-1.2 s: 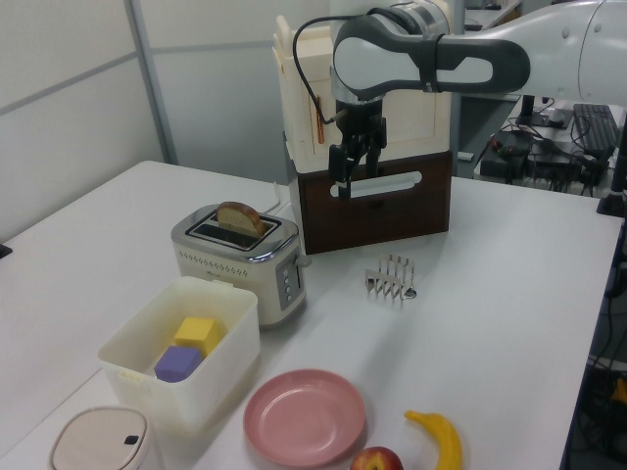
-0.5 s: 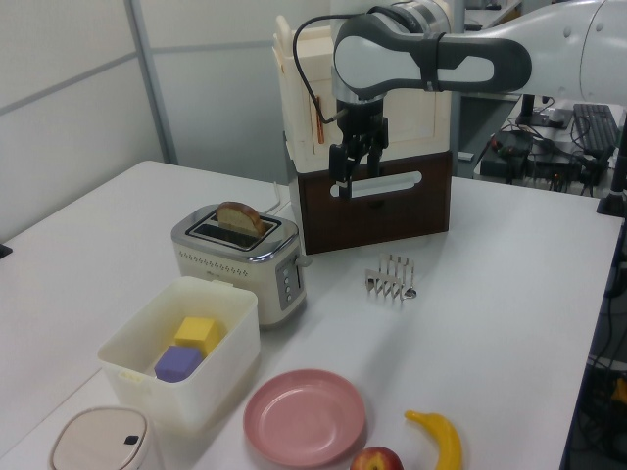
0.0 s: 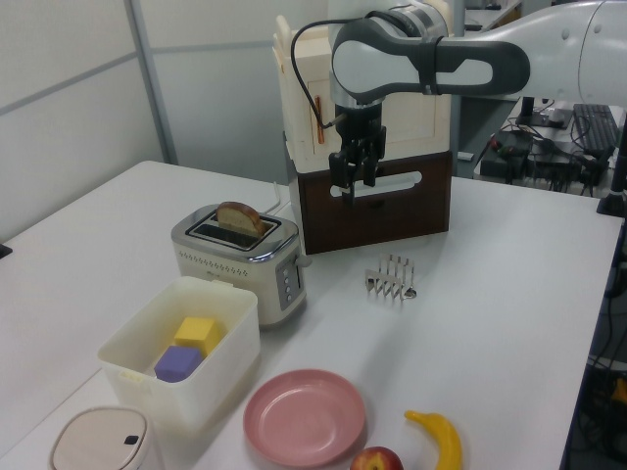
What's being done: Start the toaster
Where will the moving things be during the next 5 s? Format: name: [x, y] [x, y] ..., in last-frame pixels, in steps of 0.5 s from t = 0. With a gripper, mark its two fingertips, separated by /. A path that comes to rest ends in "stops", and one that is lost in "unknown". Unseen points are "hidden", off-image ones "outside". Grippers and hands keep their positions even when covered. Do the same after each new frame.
toaster lever: [304, 261] [304, 261] [304, 261] [304, 261] [304, 261] [304, 266] [305, 272] [306, 280] [307, 285] [306, 283] [304, 270]
slice of bread: [241, 222] [241, 222] [241, 222] [241, 222] [241, 222] [242, 225] [243, 230] [245, 235] [246, 238] [245, 237] [242, 228]
gripper: [369, 185]/[349, 202] [360, 197]/[359, 198] [351, 210]/[350, 210] [320, 230]/[320, 231] [313, 253]/[313, 254] [309, 259]/[308, 259] [303, 271]/[303, 271] [304, 278]/[304, 278] [305, 284]/[305, 285] [305, 284]/[305, 284] [301, 260]/[298, 262]

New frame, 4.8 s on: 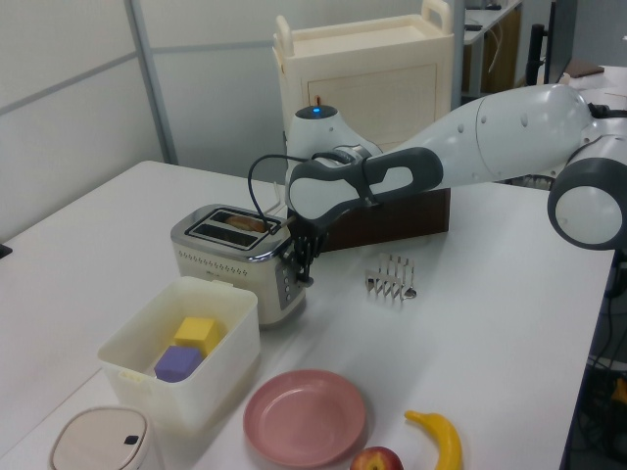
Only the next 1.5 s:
toaster lever: [306, 281] [302, 258] stops
slice of bread: [245, 236] [239, 221] stops
gripper: [303, 278]/[302, 279] [309, 232]/[304, 236] [338, 201]/[321, 215] [359, 191]/[333, 213]

